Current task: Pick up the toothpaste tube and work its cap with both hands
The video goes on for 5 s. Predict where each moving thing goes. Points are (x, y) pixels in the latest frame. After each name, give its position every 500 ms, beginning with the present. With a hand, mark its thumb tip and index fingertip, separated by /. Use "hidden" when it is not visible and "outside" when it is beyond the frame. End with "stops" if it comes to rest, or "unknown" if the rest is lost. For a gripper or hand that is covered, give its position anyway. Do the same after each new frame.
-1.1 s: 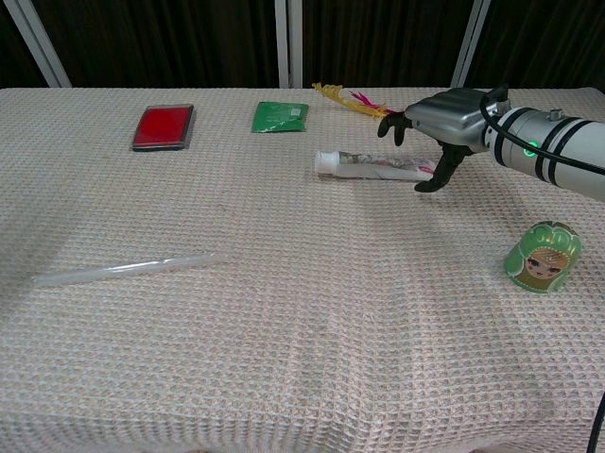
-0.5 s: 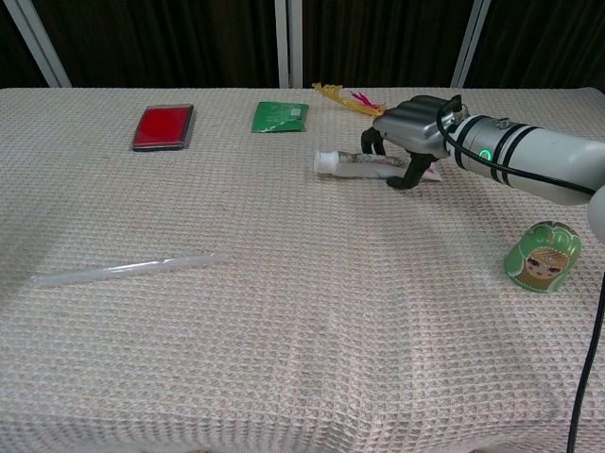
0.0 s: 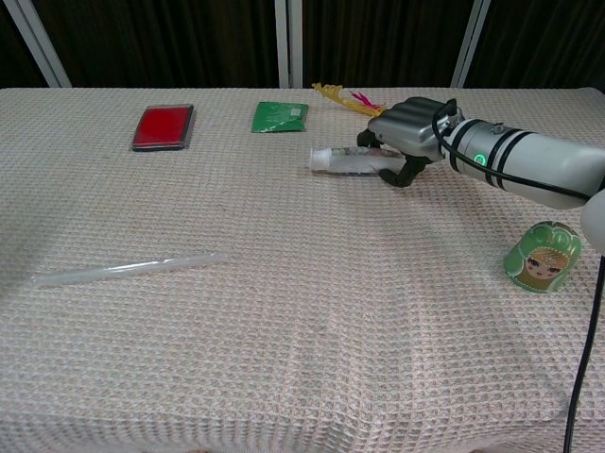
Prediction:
white toothpaste tube: (371, 161) (354, 148) (317, 92) (283, 101) (274, 111) (270, 114) (272, 115) (269, 117) (267, 113) (269, 109) (276, 102)
left robot hand: outside outside outside (112, 102)/(95, 0) (169, 111)/(220, 43) (189, 104)/(228, 55) (198, 102)/(226, 68) (197, 105)/(218, 71) (197, 96)/(214, 66) (197, 91)/(212, 59) (190, 92)/(195, 65)
right robot hand: (381, 173)/(361, 144) (367, 159)/(349, 129) (337, 115)/(328, 68) (305, 126)/(291, 77) (299, 135)/(282, 88) (294, 136)/(277, 90) (296, 138)/(279, 92) (293, 141)/(277, 94) (291, 138)/(276, 90) (291, 134)/(279, 86) (295, 125)/(284, 77)

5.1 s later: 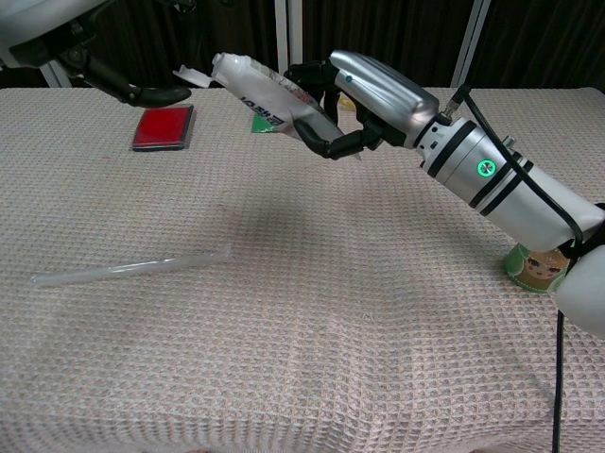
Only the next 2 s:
white toothpaste tube: (277, 100) (278, 90) (285, 111) (313, 159) (320, 185)
left robot hand: (189, 93)/(192, 66) (191, 99)/(196, 69) (175, 83)/(180, 28) (107, 69)/(104, 0) outside
right robot hand: (296, 123)/(285, 76) (296, 112)/(286, 65) (302, 128)/(289, 85) (328, 165)/(307, 140) (363, 170)/(319, 104)

